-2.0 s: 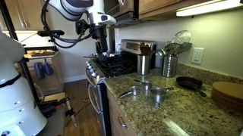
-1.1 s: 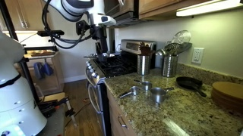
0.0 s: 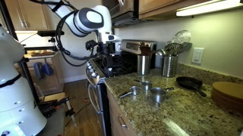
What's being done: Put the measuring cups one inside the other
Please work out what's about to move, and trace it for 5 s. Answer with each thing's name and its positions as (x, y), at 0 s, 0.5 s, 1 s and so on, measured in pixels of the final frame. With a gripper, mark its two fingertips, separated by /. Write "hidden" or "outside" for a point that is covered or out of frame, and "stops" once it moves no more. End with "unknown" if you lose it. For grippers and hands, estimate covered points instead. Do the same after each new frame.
small metal measuring cup: (131, 91) (131, 91) (131, 91) (131, 91) (131, 91) (131, 91) (132, 91) (135, 89) (140, 83) (145, 78) (147, 79)
gripper: (111, 75)/(107, 73) (113, 82)/(111, 80) (118, 88)/(117, 85) (128, 93)/(125, 88) (130, 95)/(126, 90) (130, 96)/(127, 92) (130, 95)/(128, 93) (132, 94)/(130, 92) (138, 88)/(136, 86) (143, 83)/(141, 81) (146, 82)/(143, 81)

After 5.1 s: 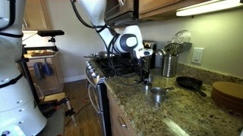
small metal measuring cup: (147, 79) (147, 82) (146, 82) (146, 84) stops
gripper: (146, 83)/(143, 82) (146, 85)/(143, 84) (145, 85)/(142, 84) (145, 85)/(141, 83) (147, 83)/(139, 80) (148, 82)/(140, 79) (147, 82)/(139, 79) (147, 82)/(140, 78) (148, 82)/(141, 78) stops

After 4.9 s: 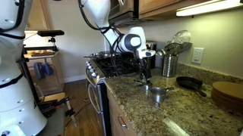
small metal measuring cup: (145, 85) (145, 85) (145, 85) (145, 85) (146, 85) (146, 85) (147, 86) (148, 85) (149, 85) (151, 83) (153, 82)
medium metal measuring cup: (145, 85) (145, 85) (145, 85) (145, 85) (146, 85) (146, 86) (147, 86) (148, 86) (149, 85) (150, 84) (153, 83)
gripper: (148, 83)/(142, 79) (150, 84)/(144, 80) (151, 85)/(146, 81) (152, 86)/(146, 82) (152, 86)/(147, 83) (152, 86)/(147, 83) (153, 87)/(148, 83) (152, 87)/(147, 84) (154, 87)/(149, 84) (157, 85)/(151, 82) (159, 83)/(153, 80)

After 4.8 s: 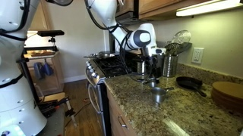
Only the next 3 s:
small metal measuring cup: (151, 82) (155, 83) (157, 87) (158, 91) stops
medium metal measuring cup: (151, 82) (155, 83) (157, 88) (157, 91) stops
gripper: (158, 83)/(152, 80) (162, 84)/(156, 81) (164, 88)/(158, 85) (164, 91)/(158, 88) (162, 92)/(157, 89) (162, 92)/(156, 88) (162, 91)/(156, 87)

